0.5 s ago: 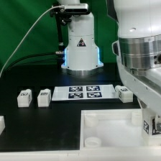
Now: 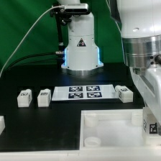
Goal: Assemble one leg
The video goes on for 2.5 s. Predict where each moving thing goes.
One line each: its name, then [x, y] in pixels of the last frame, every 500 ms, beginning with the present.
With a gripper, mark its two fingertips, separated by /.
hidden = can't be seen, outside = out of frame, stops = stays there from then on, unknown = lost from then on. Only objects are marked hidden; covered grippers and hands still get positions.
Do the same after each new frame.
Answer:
gripper: [154, 118]/[160, 128] [146, 118]/outside [140, 122]/outside [145, 123]/outside [148, 122]/outside [152, 120]/[154, 128]

